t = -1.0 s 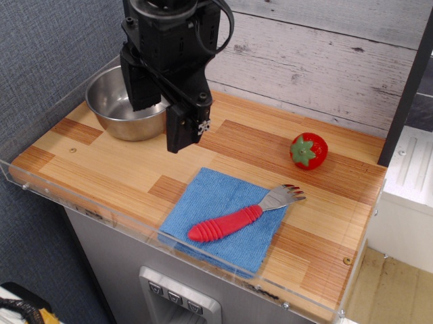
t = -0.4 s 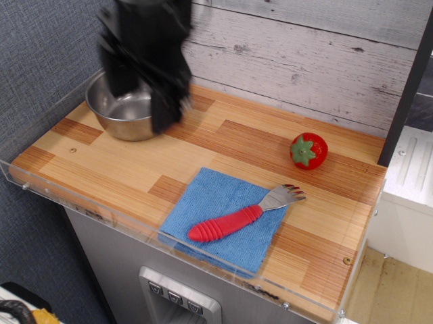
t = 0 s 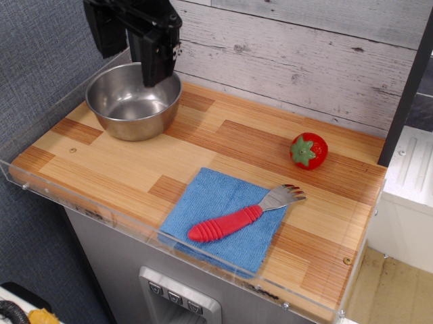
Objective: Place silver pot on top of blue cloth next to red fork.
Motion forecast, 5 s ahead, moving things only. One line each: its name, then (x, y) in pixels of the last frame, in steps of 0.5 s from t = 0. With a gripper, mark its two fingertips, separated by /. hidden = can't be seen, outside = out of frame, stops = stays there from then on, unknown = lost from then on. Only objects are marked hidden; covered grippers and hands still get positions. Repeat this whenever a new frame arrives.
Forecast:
silver pot: (134, 102) (134, 102) (134, 102) (134, 102) (135, 101) (136, 99) (139, 86) (147, 74) (162, 81) (178, 115) (197, 148)
black robot gripper: (114, 53)/(156, 83) (129, 69)/(168, 93) (143, 84)/(180, 102) (158, 105)/(188, 120) (167, 113)/(178, 119) (166, 112)/(175, 119) (164, 92)/(174, 99) (174, 81)/(185, 88) (189, 92)/(201, 99) (204, 131)/(216, 139) (221, 171)/(233, 179)

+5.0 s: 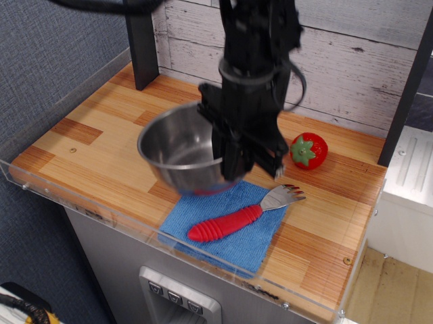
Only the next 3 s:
silver pot: (197, 148) (204, 165) stops
black robot gripper: (221, 171)/(233, 179) (224, 195)/(237, 206) (221, 207)/(240, 222) (216, 186)/(249, 222) (214, 144)/(250, 179) (192, 90)/(230, 123) (179, 68)/(219, 102)

